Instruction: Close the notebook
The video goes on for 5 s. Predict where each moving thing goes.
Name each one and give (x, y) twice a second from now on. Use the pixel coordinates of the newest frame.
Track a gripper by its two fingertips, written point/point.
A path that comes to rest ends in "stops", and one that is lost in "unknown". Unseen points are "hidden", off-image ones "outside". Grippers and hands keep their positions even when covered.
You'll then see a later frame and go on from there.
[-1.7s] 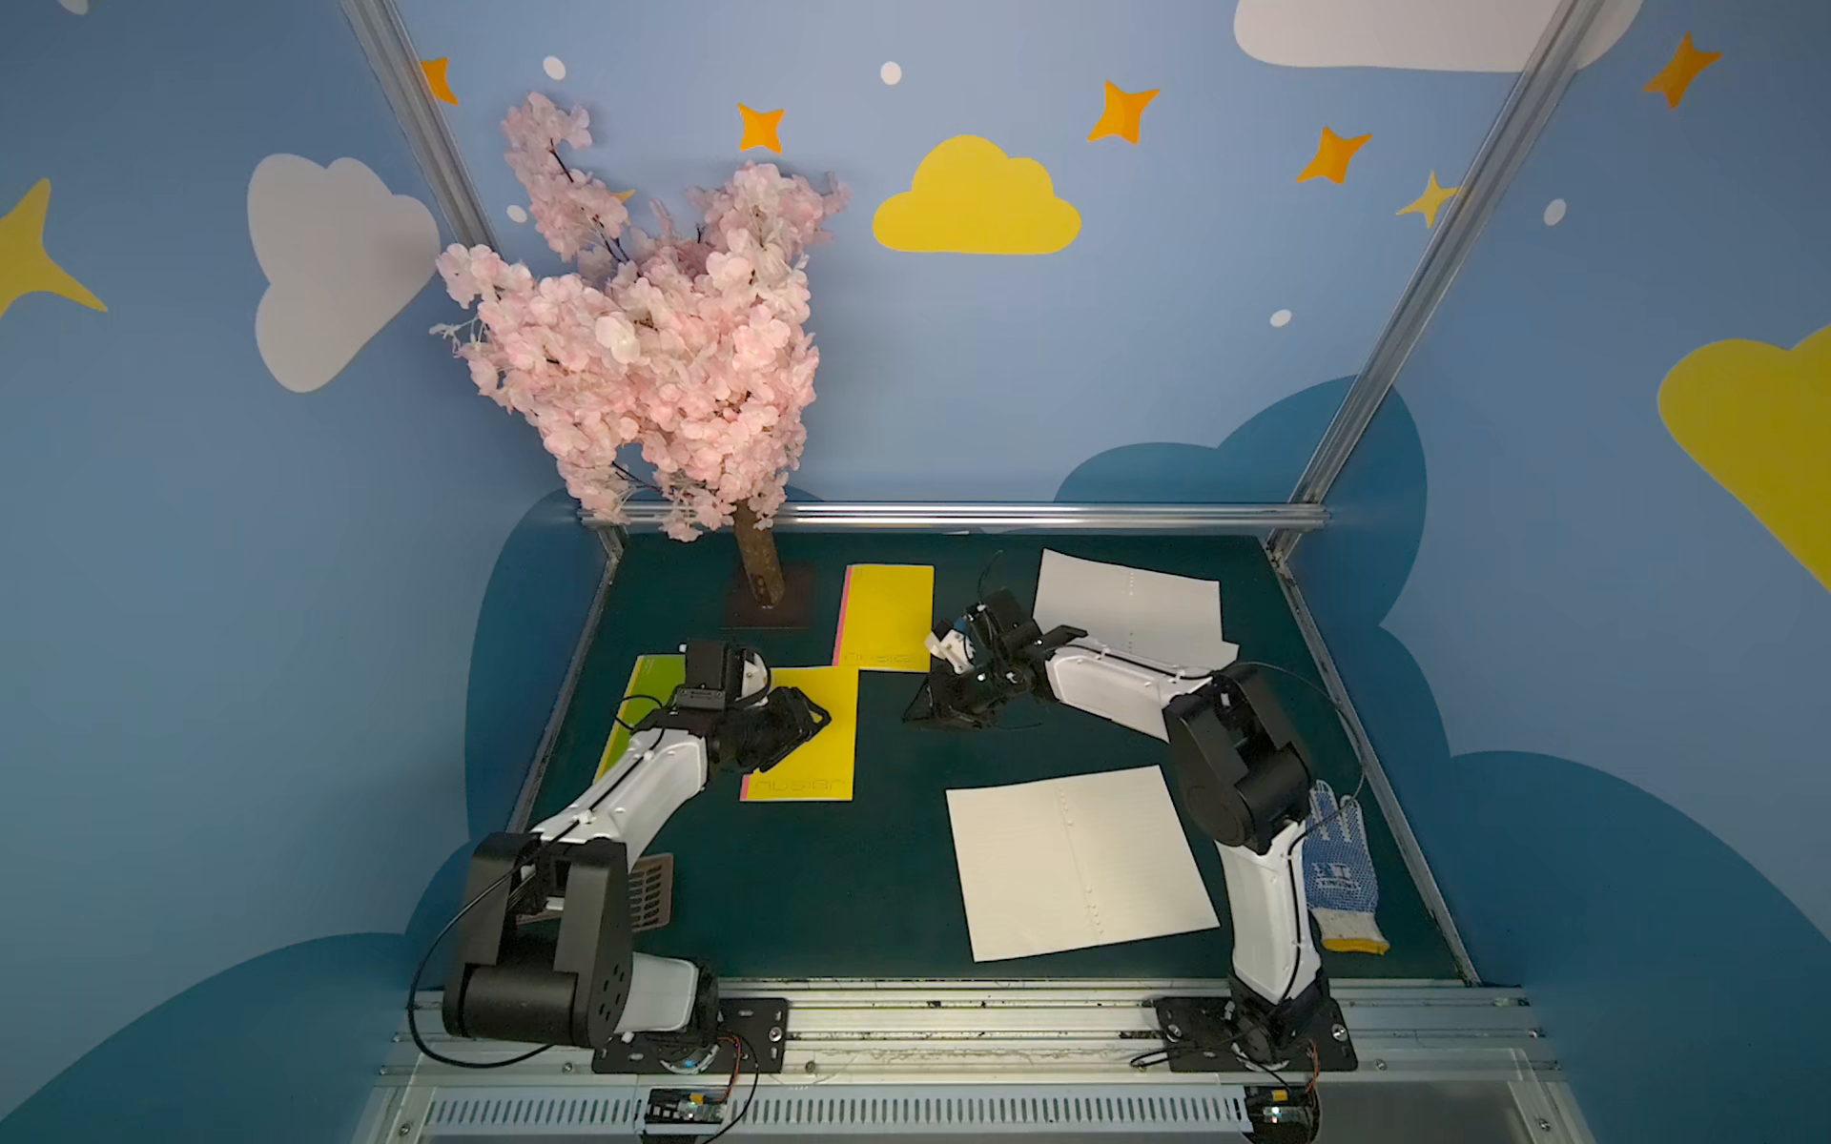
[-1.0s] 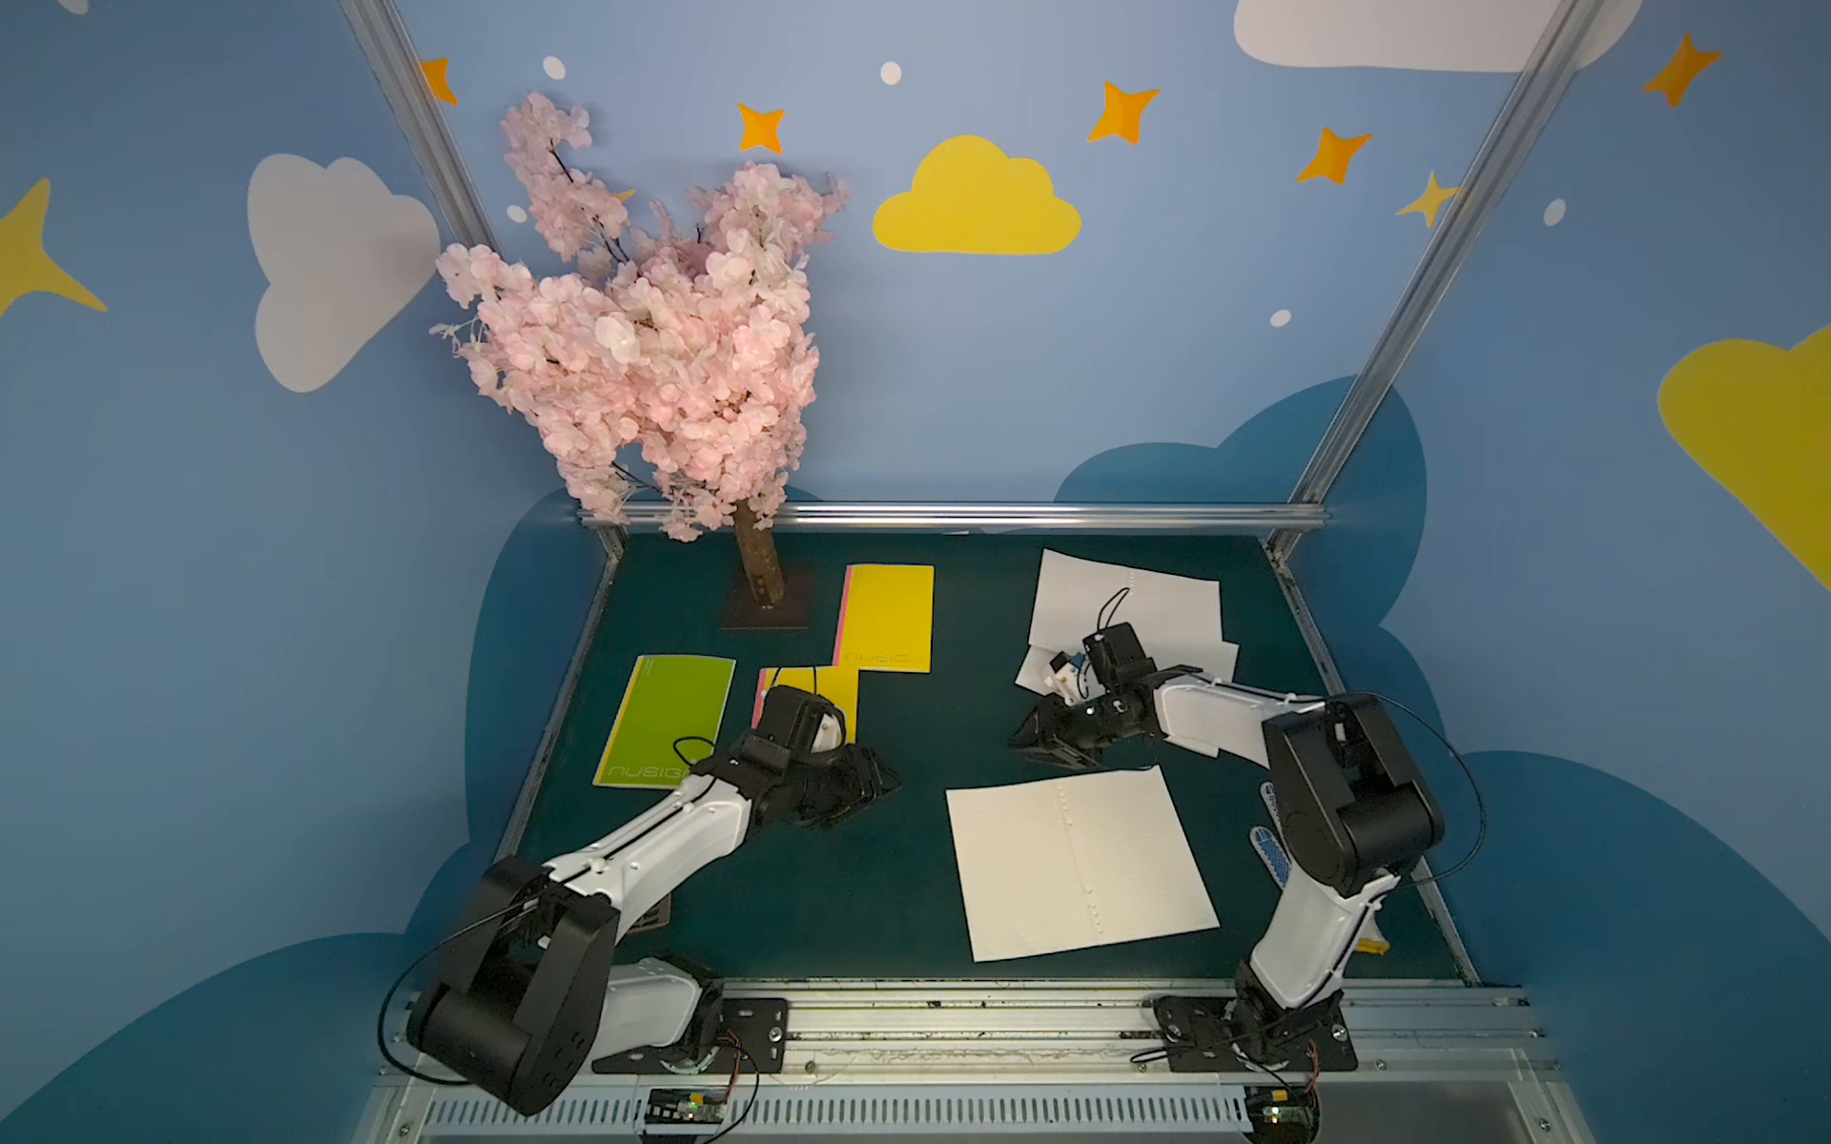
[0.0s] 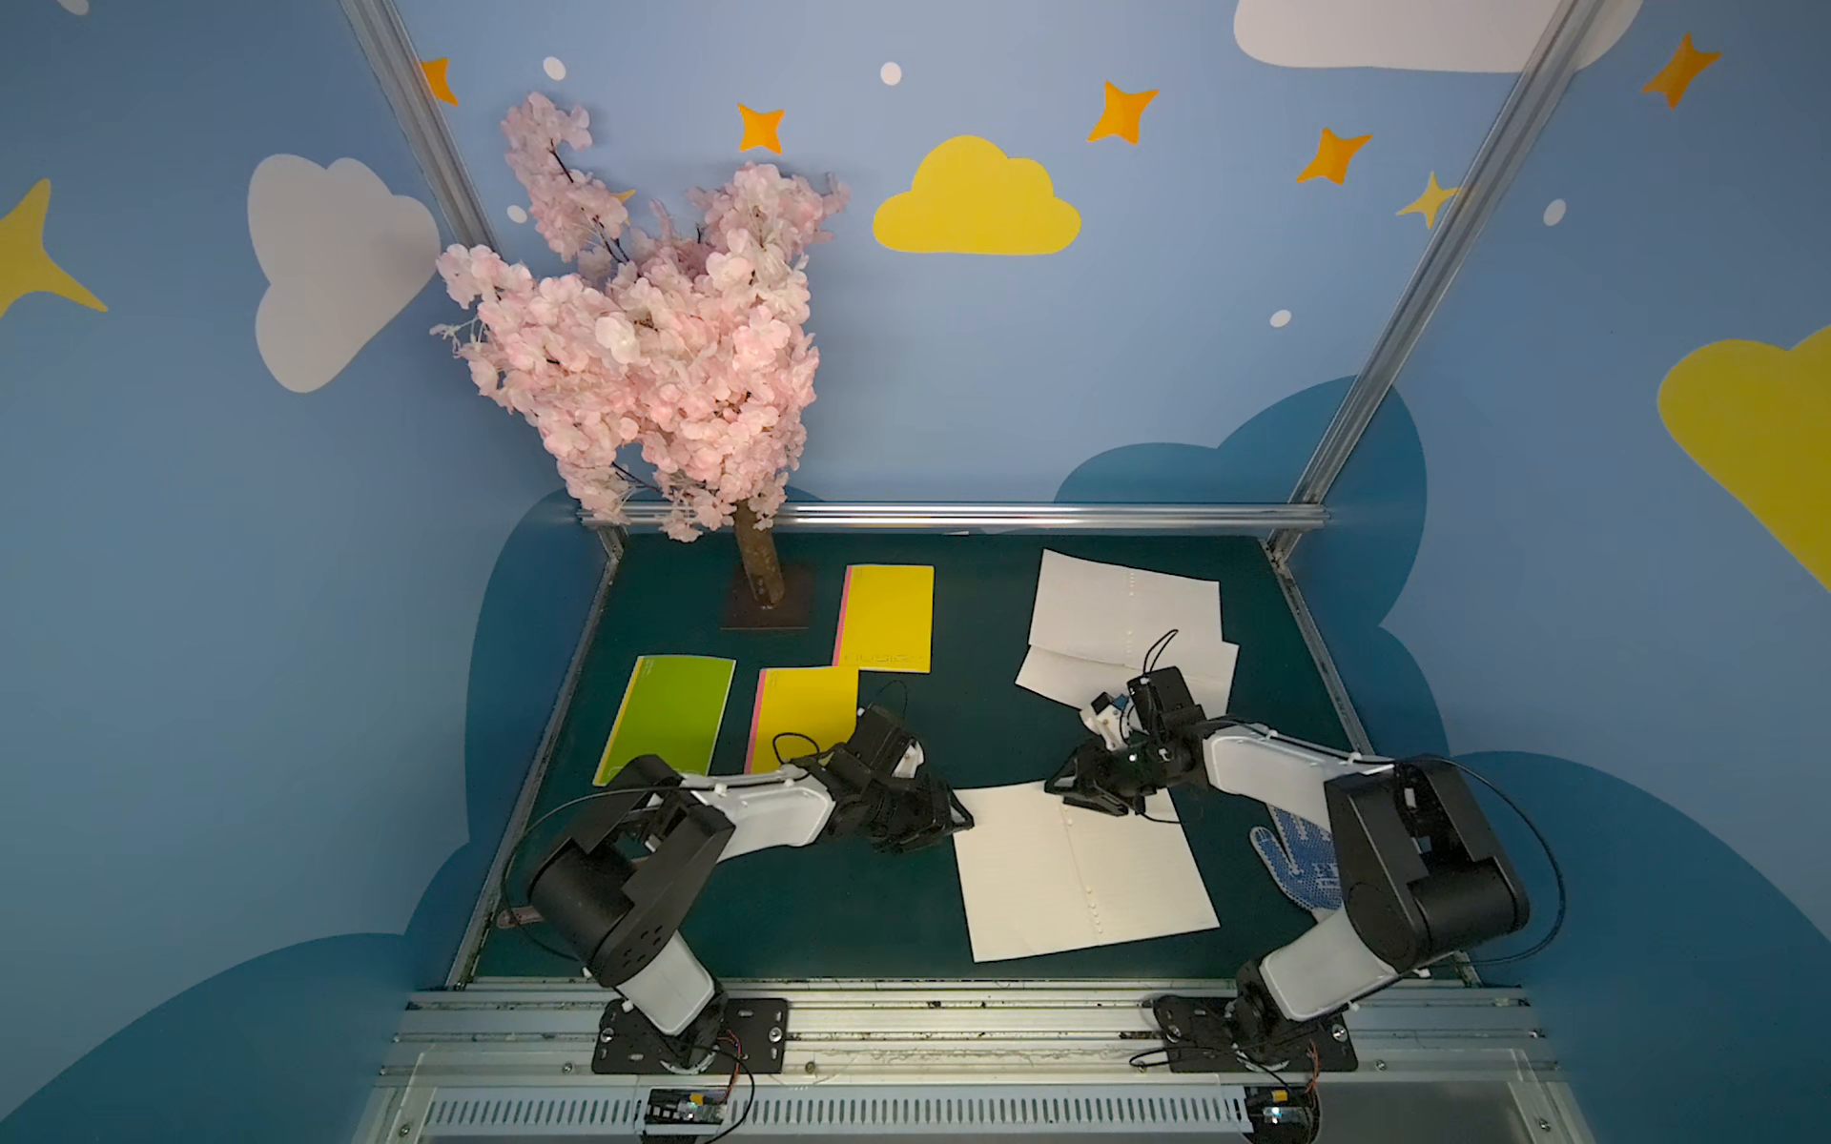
purple notebook: (1079, 861) (1083, 861) (1084, 861) (1047, 844) (1004, 815) (976, 789) stops
robot's left gripper: (946, 841)/(974, 826) (969, 842)/(989, 831) (976, 839)/(977, 838) (950, 812)/(950, 812) (914, 776)/(915, 776) (889, 752)/(889, 752) (887, 747)/(887, 747) (886, 746)/(892, 744) (900, 741)/(908, 738) (918, 725)/(931, 719) (940, 740)/(953, 735)

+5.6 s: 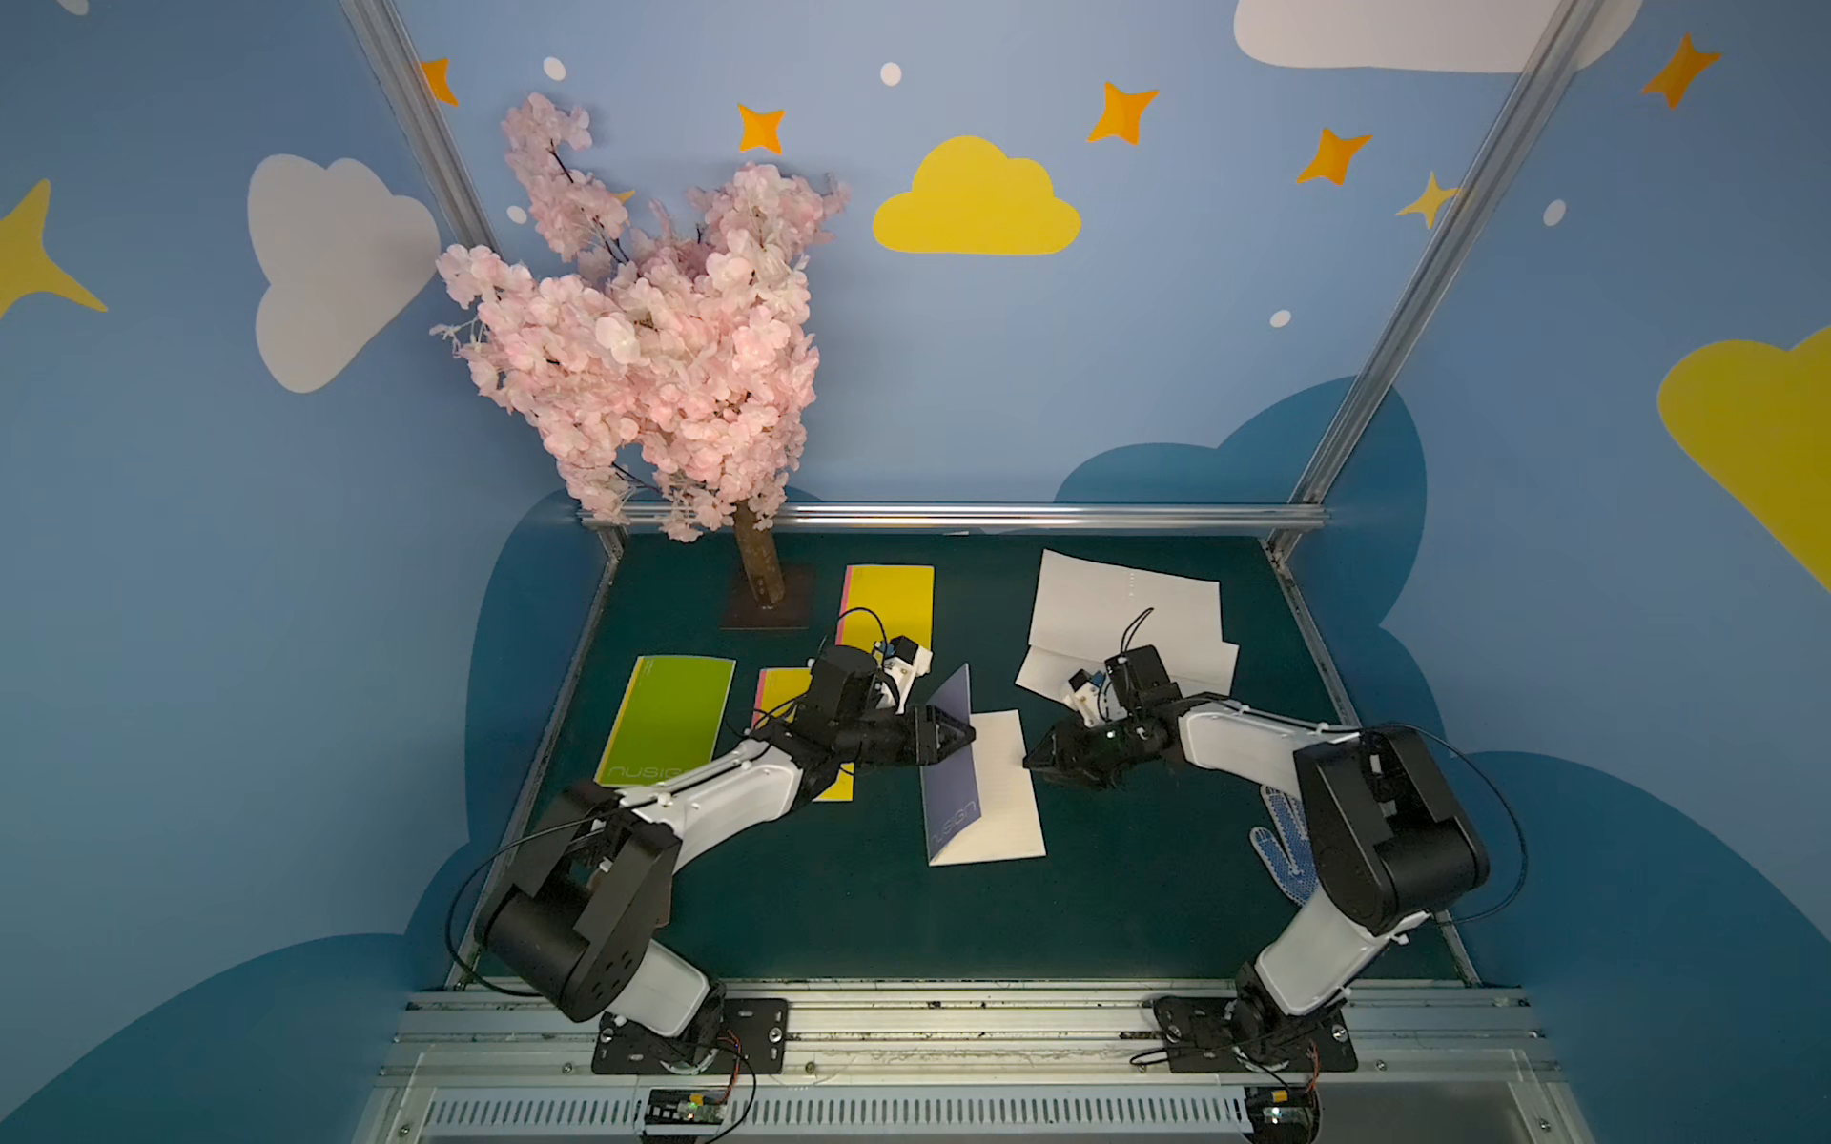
purple notebook: (973, 775) (976, 779) (978, 783) (981, 786) (980, 786) (978, 786) (970, 778) (950, 755) (944, 738) stops
robot's left gripper: (959, 739)/(975, 736) (957, 739)/(974, 738) (948, 742)/(967, 739) (921, 780)/(940, 775) (917, 801)/(935, 795) (923, 802)/(940, 797) (919, 788)/(935, 781) (902, 765)/(918, 758) (896, 746)/(911, 738) stops
robot's right gripper: (1027, 763)/(1045, 772) (1039, 750)/(1058, 760) (1039, 751)/(1059, 760) (1027, 762)/(1045, 771) (1020, 769)/(1037, 777) (1017, 776)/(1031, 783) (1009, 772)/(1022, 778) (990, 751)/(1002, 757) (981, 733)/(993, 740) stops

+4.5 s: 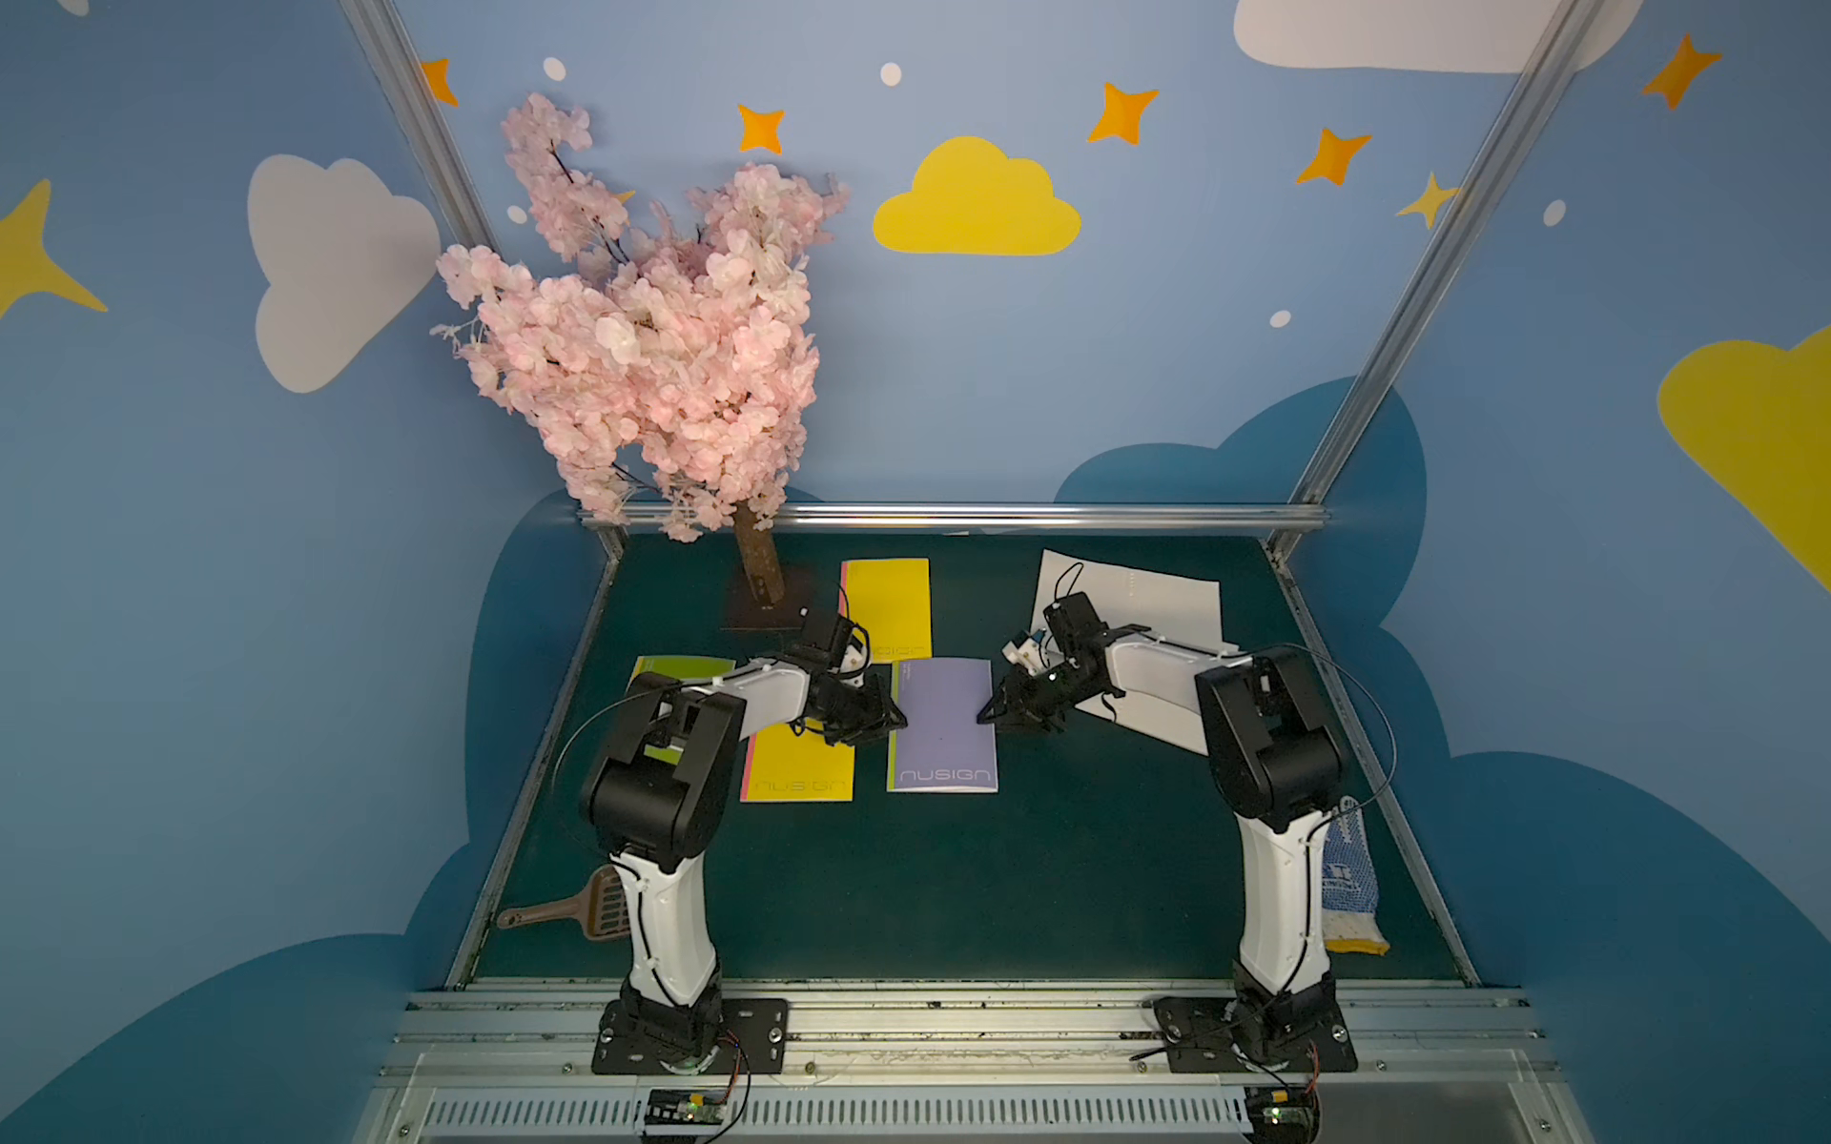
robot's left gripper: (896, 730)/(910, 722) (896, 744)/(910, 736) (885, 753)/(899, 745) (876, 750)/(891, 741) (877, 738)/(891, 730) (876, 746)/(891, 737) (875, 732)/(892, 722) (876, 707)/(894, 698) (882, 692)/(900, 682) (892, 682)/(910, 672) (933, 664)/(953, 653)
robot's right gripper: (978, 721)/(990, 728) (978, 723)/(991, 731) (967, 732)/(979, 738) (961, 740)/(974, 747) (961, 739)/(975, 746) (960, 733)/(974, 740) (968, 731)/(983, 739) (967, 725)/(982, 733) (963, 706)/(976, 715) (968, 696)/(981, 706) (1011, 645)/(1024, 655)

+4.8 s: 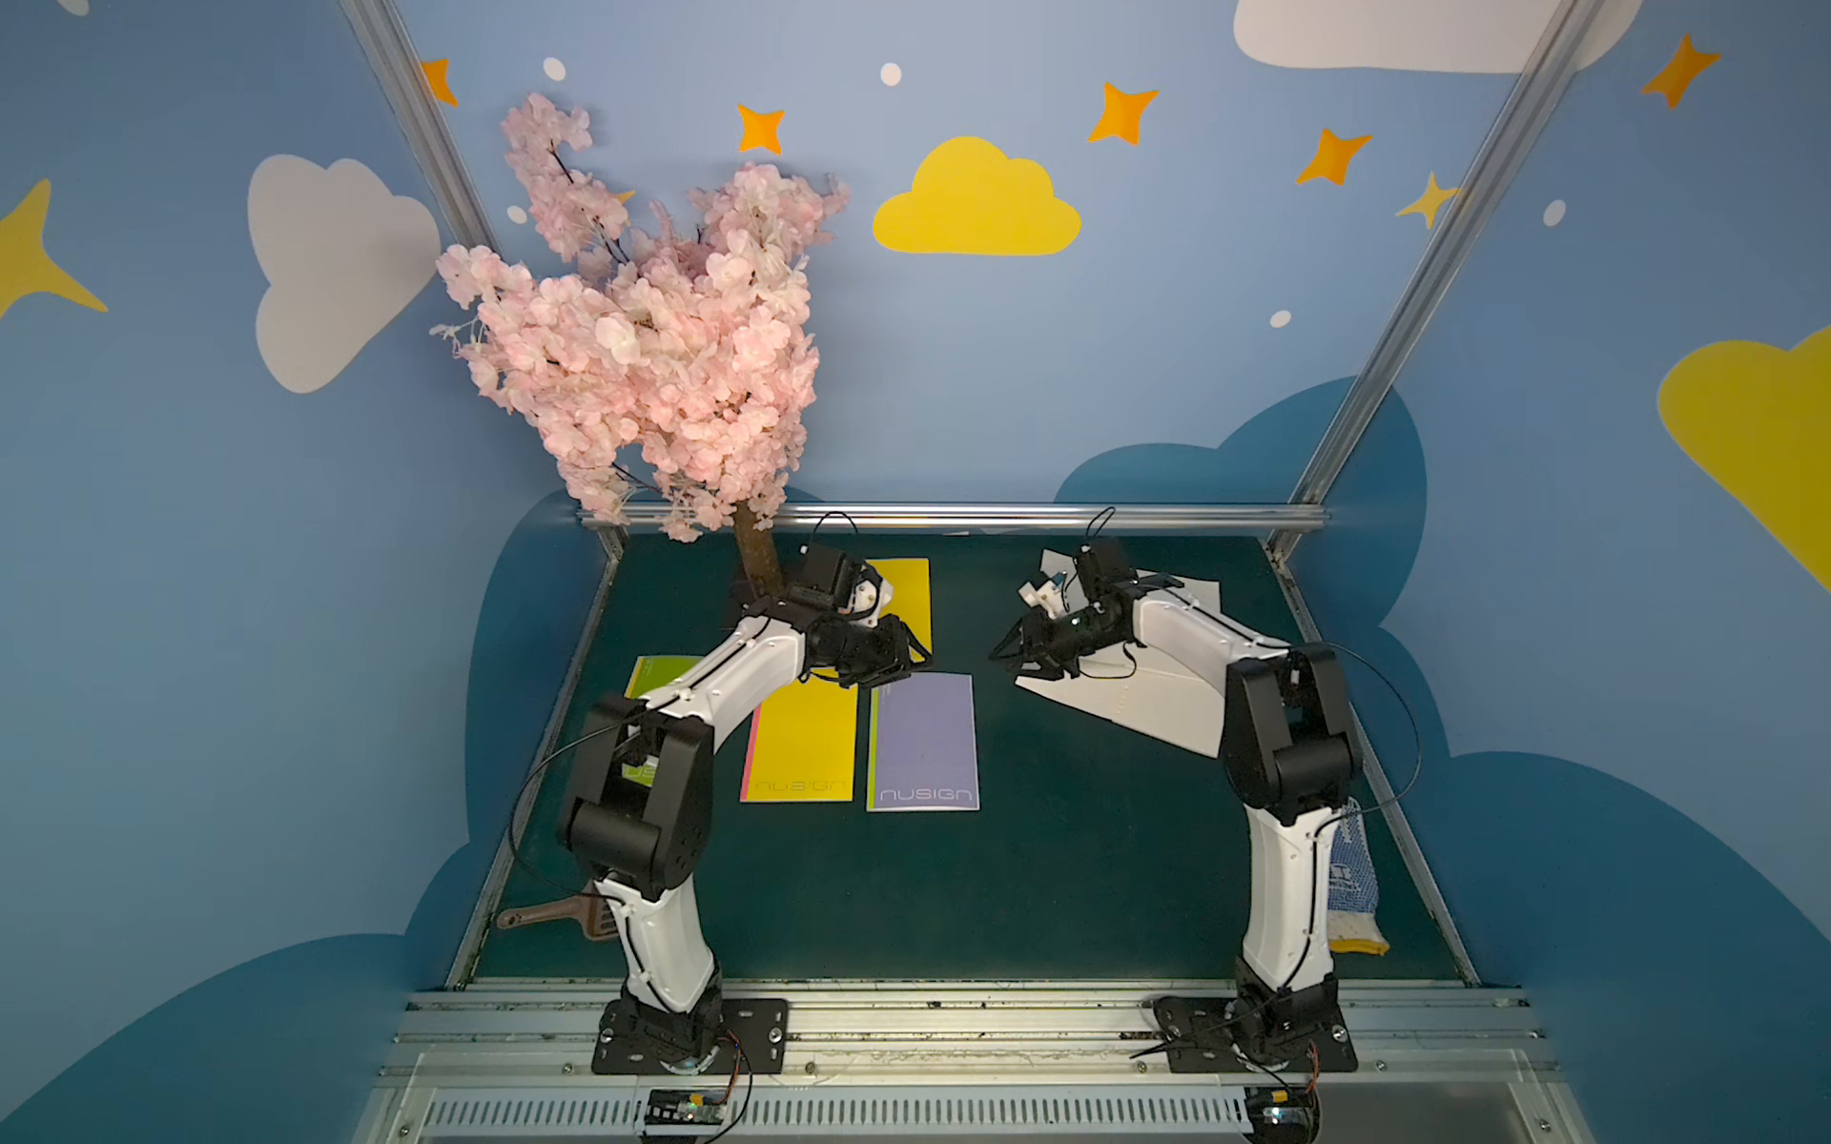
robot's left gripper: (914, 671)/(934, 660) (967, 657)/(986, 644) (1019, 653)/(1036, 636) (1032, 655)/(1046, 636) (1037, 646)/(1051, 627) (1039, 649)/(1052, 631) (1036, 657)/(1050, 639) (1039, 654)/(1051, 636) (1042, 649)/(1049, 638) stops
robot's right gripper: (990, 659)/(1003, 669) (1051, 654)/(1065, 665) (1086, 668)/(1101, 681) (1093, 681)/(1108, 694) stops

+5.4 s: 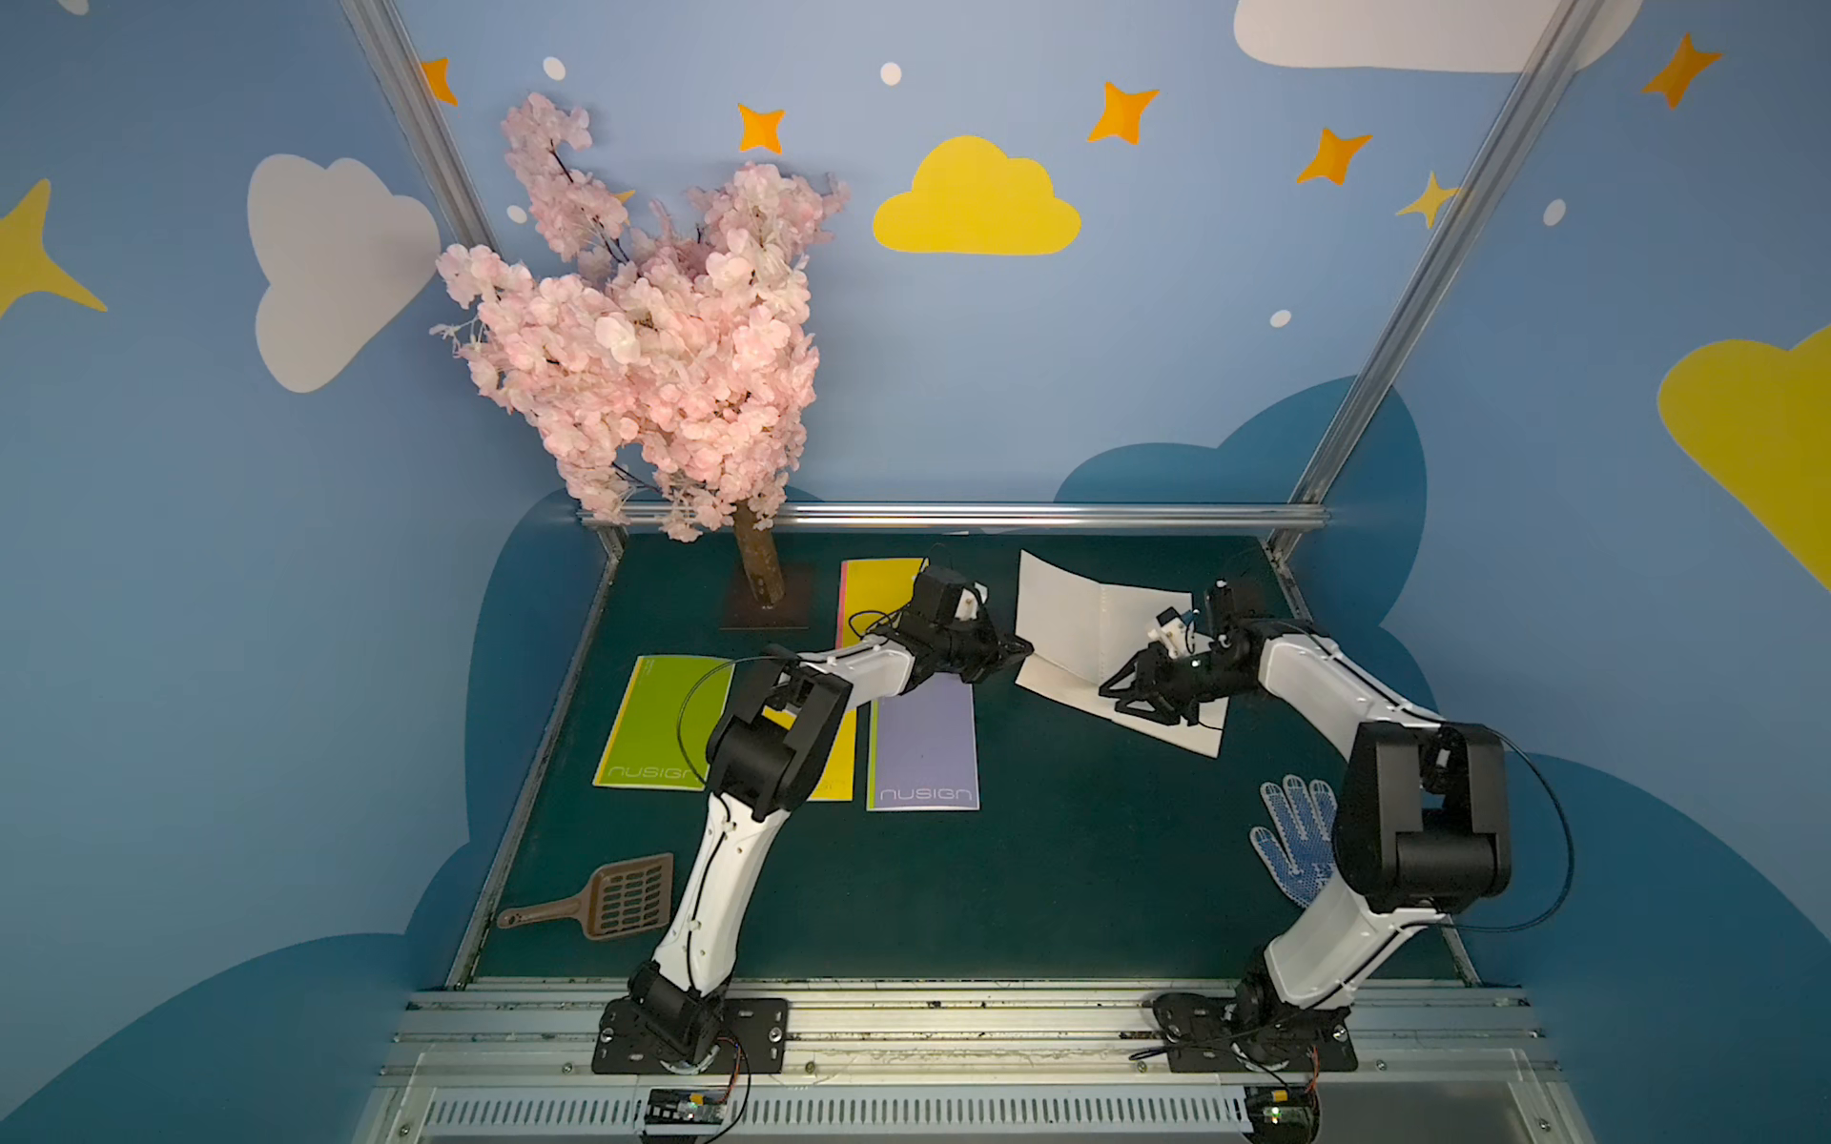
purple notebook: (1104, 635) (1073, 661) (1053, 677) (1045, 686) (1055, 685) (1066, 686) (1076, 692) stops
robot's left gripper: (1031, 648)/(1031, 648) (1003, 680)/(1003, 680) (972, 712)/(973, 711) (973, 721)/(983, 716) (998, 704)/(1008, 699) (1036, 711)/(1048, 707) (1075, 705)/(1089, 703) (1079, 698)/(1094, 697) (1051, 706)/(1070, 702) (1018, 721)/(1044, 714) (1014, 718)/(1039, 711)
robot's right gripper: (1103, 691)/(1117, 704) (1105, 685)/(1120, 698) (1105, 680)/(1120, 693) (1107, 682)/(1122, 695) (1113, 681)/(1129, 694) (1126, 683)/(1142, 698) (1132, 683)/(1150, 700) (1144, 677)/(1164, 697) (1138, 684)/(1157, 703) (1122, 697)/(1140, 715) (1120, 702)/(1138, 720)

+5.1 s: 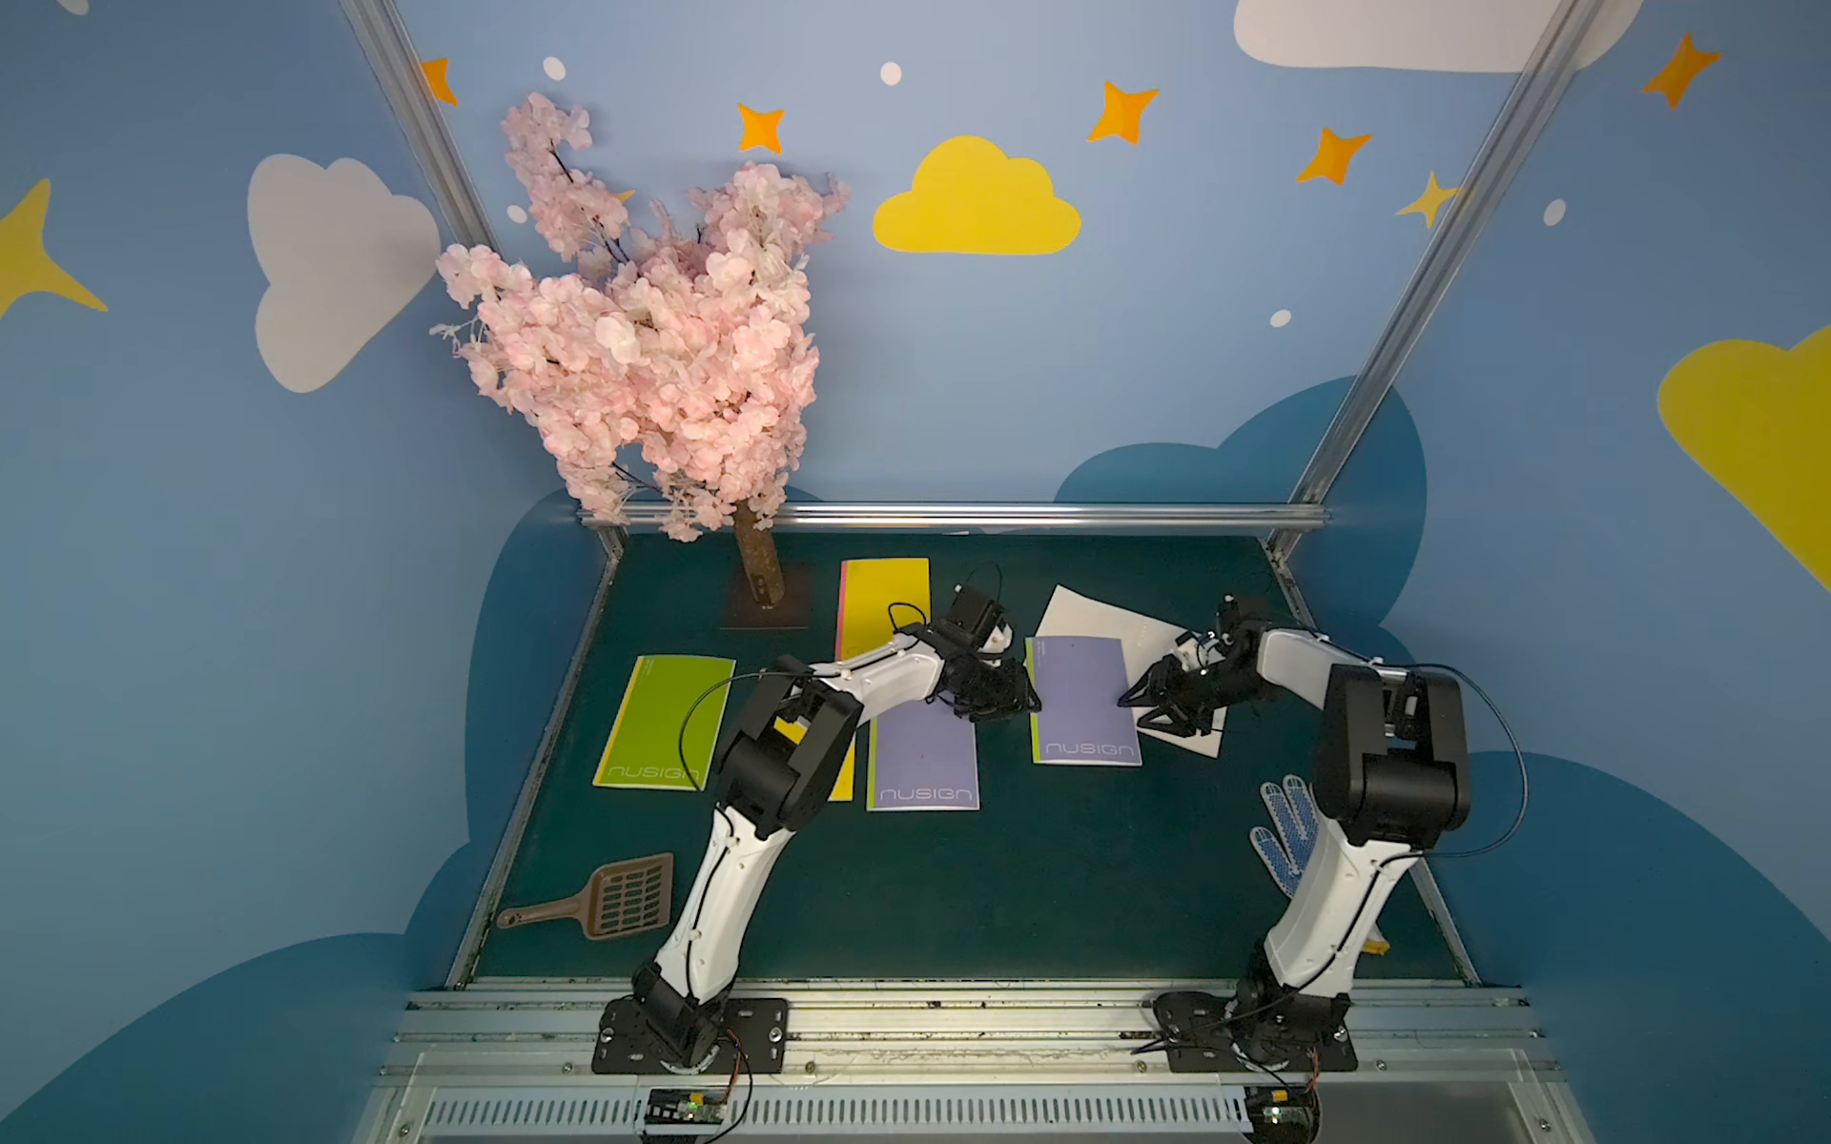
purple notebook: (1084, 701) (1084, 701) (1079, 698) (1076, 698) (1076, 696) (1076, 689) (1065, 686) (1055, 686) (1053, 686) (1048, 670) (1029, 648)
robot's left gripper: (1016, 713)/(1041, 706) (1018, 705)/(1044, 698) (1026, 699)/(1051, 691) (1028, 699)/(1049, 690) (1028, 699)/(1046, 689) (1035, 687)/(1052, 677) (1060, 698)/(1074, 690) (1037, 703)/(1051, 697) (1030, 697)/(1038, 694) (1033, 683)/(1034, 682) (1018, 657)/(1020, 656)
robot's right gripper: (1120, 703)/(1138, 720) (1119, 704)/(1137, 721) (1113, 704)/(1130, 721) (1108, 704)/(1126, 720) (1105, 704)/(1122, 720) (1101, 704)/(1120, 720) (1083, 710)/(1100, 725) (1080, 712)/(1097, 726) (1081, 712)/(1097, 726) (1081, 713)/(1098, 727) (1092, 690)/(1111, 704)

